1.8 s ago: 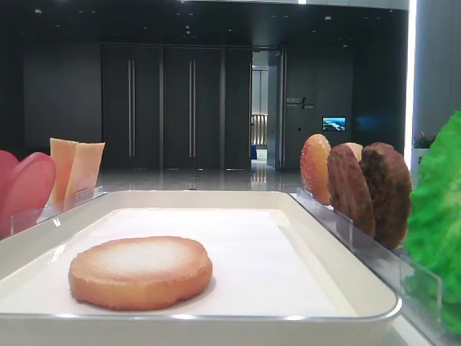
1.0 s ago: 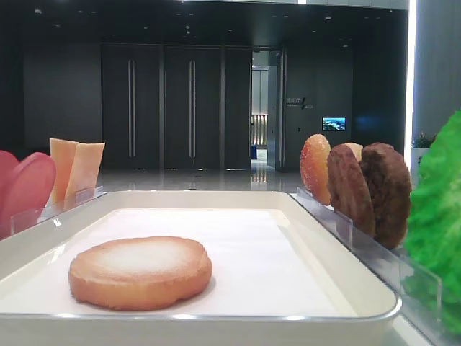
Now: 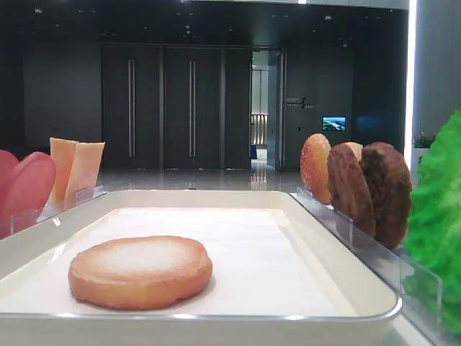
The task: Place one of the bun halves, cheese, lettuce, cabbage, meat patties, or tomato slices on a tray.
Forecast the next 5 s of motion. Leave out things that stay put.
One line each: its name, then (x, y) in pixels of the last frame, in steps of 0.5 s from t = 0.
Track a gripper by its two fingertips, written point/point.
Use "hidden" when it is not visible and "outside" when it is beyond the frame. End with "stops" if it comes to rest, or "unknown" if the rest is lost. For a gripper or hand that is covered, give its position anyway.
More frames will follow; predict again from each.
green lettuce leaf: (447, 202) (447, 202) (447, 202) (447, 202) (447, 202) (447, 202) (447, 200) (448, 160) (414, 107) (259, 74) (125, 93)
black robot gripper: outside outside outside outside (414, 94)/(460, 116) (402, 98)/(460, 121) (446, 111)/(460, 126) (458, 76)/(460, 83) (460, 41)/(460, 45) outside (160, 16)/(177, 30)

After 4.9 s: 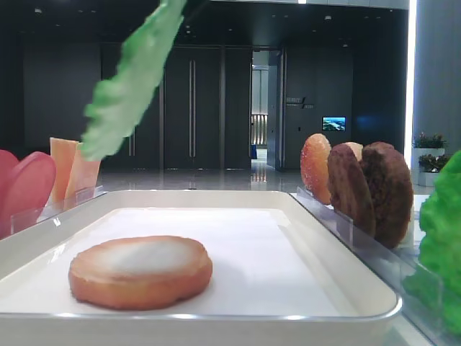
green lettuce leaf: (132, 83) (105, 123) (79, 163) (79, 193) (111, 208) (126, 217) (137, 225) (153, 244) (158, 251) stops
black robot gripper: (167, 6)/(184, 20) (138, 46)/(155, 61) (109, 87)/(126, 102) (107, 119)/(125, 133) (142, 139)/(159, 151) (156, 147)/(177, 160) (165, 153)/(193, 167) (164, 140)/(253, 175) (226, 132)/(322, 148) (300, 102)/(380, 115) (374, 71)/(438, 82)

